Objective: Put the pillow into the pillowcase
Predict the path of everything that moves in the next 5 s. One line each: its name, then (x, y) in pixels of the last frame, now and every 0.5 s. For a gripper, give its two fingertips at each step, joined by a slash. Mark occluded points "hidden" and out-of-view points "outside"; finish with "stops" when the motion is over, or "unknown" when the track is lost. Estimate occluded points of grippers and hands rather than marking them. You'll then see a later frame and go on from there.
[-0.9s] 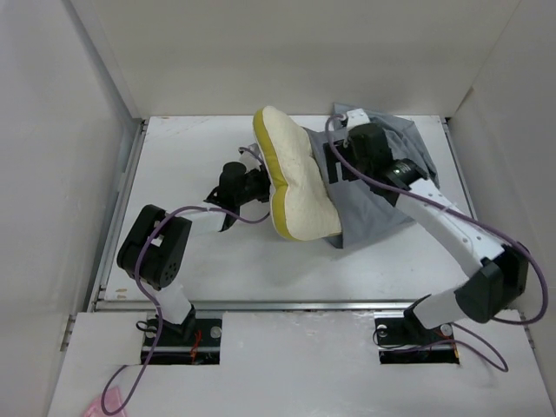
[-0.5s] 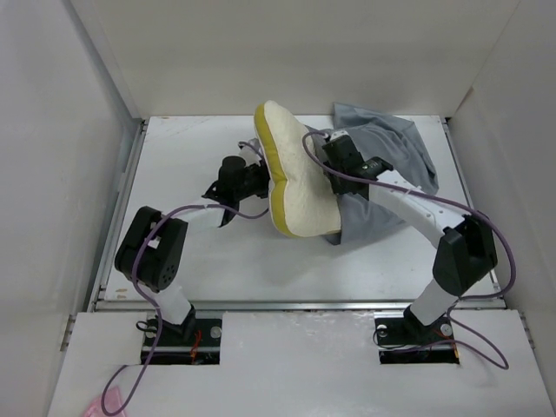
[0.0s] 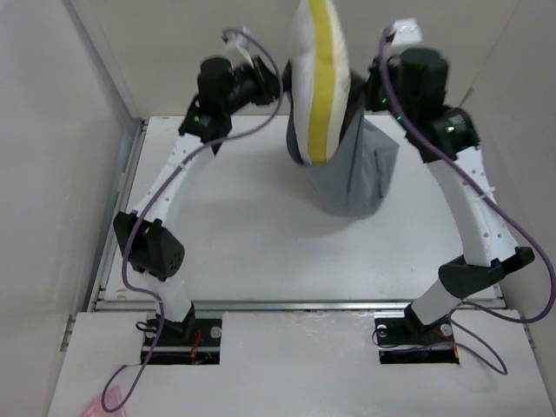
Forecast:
cream pillow with yellow band: (320, 83) (342, 51) (311, 87) (305, 91) (298, 96) (288, 83) hidden hidden hidden hidden hidden
gray pillowcase: (345, 148) (304, 138) (296, 149) (299, 151) (303, 153) (306, 129) (348, 118) (379, 116) (312, 186) stops
robot's left gripper: (289, 82)/(290, 82) outside (245, 46)/(247, 46) (238, 6)/(239, 7) (262, 40)/(263, 40) (221, 34)/(223, 34) (259, 19)/(260, 19) (264, 45)/(265, 45) (203, 189)/(224, 171) (185, 160)/(210, 144) (210, 183)/(232, 170)
robot's right gripper: (367, 84)/(367, 84) (411, 9)/(411, 9) (364, 88)/(364, 88) (392, 45)/(392, 45) (386, 25)/(386, 25) (404, 5)/(404, 5) outside outside (244, 193)/(260, 174) (297, 136)/(324, 125) (361, 145)/(392, 149)

